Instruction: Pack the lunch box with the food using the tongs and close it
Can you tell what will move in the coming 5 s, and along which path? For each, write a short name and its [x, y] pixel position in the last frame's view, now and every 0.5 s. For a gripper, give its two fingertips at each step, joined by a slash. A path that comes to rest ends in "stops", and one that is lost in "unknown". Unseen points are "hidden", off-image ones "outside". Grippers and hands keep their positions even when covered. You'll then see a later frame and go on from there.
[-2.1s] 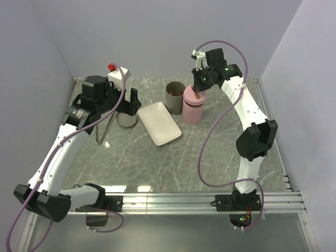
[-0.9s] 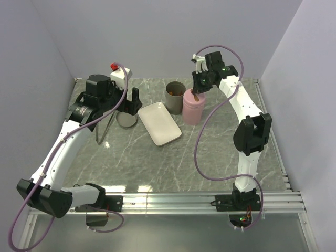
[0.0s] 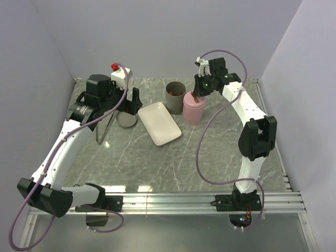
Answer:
robot's right gripper: [194, 95]/[194, 95] [194, 93]/[194, 93] [195, 95]/[195, 95] [194, 96]/[194, 96] [194, 97]/[194, 97] [194, 97]/[194, 97] [193, 98]/[196, 96] [188, 97]/[196, 95] [197, 75]/[203, 75] [192, 83]/[194, 85] [189, 96]/[190, 97]

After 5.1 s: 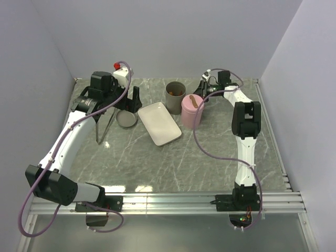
pink lid with brown strap: [193, 103] [191, 113] [193, 124] [194, 134] [195, 143] [195, 143] [195, 143] [193, 144] [176, 147] [165, 152] [158, 154]
pink cylindrical container: [192, 114] [190, 123] [192, 134] [193, 143] [194, 151] [194, 151] [194, 151] [192, 152] [176, 155] [166, 159] [159, 161]
robot's right gripper: [188, 100]/[188, 101] [183, 112]/[183, 113] [182, 121]/[183, 122] [183, 135]/[183, 135] [184, 135]/[186, 136] [215, 115]/[218, 109] [215, 153]/[214, 137] [203, 156]/[200, 141] [186, 155]/[184, 144] [172, 160]/[171, 151] [180, 145]/[180, 138]

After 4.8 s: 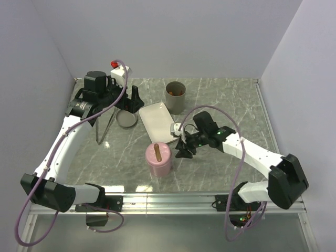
gray lid with brown strap: [127, 118] [127, 118] [127, 118] [127, 118] [127, 118] [127, 118] [127, 118] [126, 118] [126, 118] [123, 97] [131, 72]
robot's left gripper: [128, 96]/[144, 103] [125, 97]/[139, 100] [125, 98]/[138, 100] [123, 98]/[136, 99] [120, 100]/[134, 102] [116, 102]/[127, 112] [120, 117]/[122, 132] [124, 124]/[122, 133] [125, 128]/[124, 130] [132, 107]/[132, 107] [137, 82]/[137, 82]
robot's right gripper: [176, 156]/[176, 148] [170, 138]/[172, 131] [162, 150]/[164, 142] [162, 159]/[163, 150] [160, 161]/[164, 143] [157, 127]/[166, 108] [182, 97]/[193, 89] [191, 95]/[202, 96] [195, 96]/[203, 102] [195, 94]/[203, 98] [187, 82]/[191, 88]

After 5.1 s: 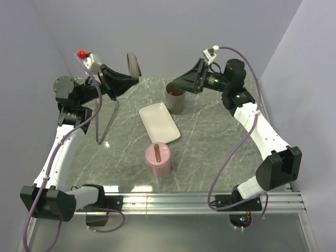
gray lid with brown strap: [133, 66] [135, 64] [131, 61] [126, 61] [127, 63] [127, 64] [139, 71] [162, 77] [171, 87] [174, 87] [176, 88]
robot's left gripper: [138, 79]/[138, 79] [138, 77]/[138, 77] [133, 67]/[133, 67] [130, 65]/[130, 65] [131, 67]/[131, 67] [131, 67]/[131, 67] [129, 71]/[134, 74] [127, 79]/[137, 82] [126, 84]/[137, 88] [126, 86]/[137, 91] [125, 87]/[136, 93]
robot's right gripper: [173, 81]/[177, 85] [151, 77]/[153, 79] [148, 66]/[149, 66] [132, 65]/[135, 66] [132, 65]/[134, 66] [134, 67]/[134, 67] [148, 72]/[148, 72] [168, 77]/[168, 77] [181, 88]/[181, 88] [179, 86]/[179, 86] [179, 89]/[179, 89]

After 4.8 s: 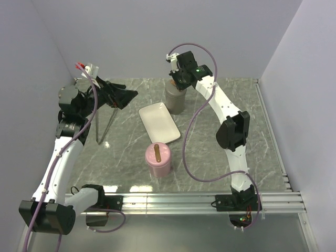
gray lid with brown strap: [176, 88] [176, 89] [177, 89] [180, 93] [183, 97] [191, 110] [199, 127] [192, 141] [186, 152] [185, 155] [184, 156]
gray cylindrical container: [175, 98] [175, 98] [176, 99] [180, 103] [183, 107] [190, 119] [198, 136] [191, 149] [185, 160] [184, 162] [184, 163]
robot's left gripper: [125, 86]/[137, 92] [125, 88]/[136, 94] [125, 89]/[137, 95] [126, 91]/[137, 96] [126, 93]/[137, 99] stops
robot's right gripper: [178, 87]/[178, 87] [179, 89]/[179, 89] [180, 89]/[180, 89] [183, 91]/[183, 91] [187, 96]/[187, 96] [194, 108]/[194, 108] [203, 127]/[203, 127] [200, 141]/[200, 141] [189, 153]/[189, 153] [188, 157]/[189, 154] [190, 157]/[191, 151]

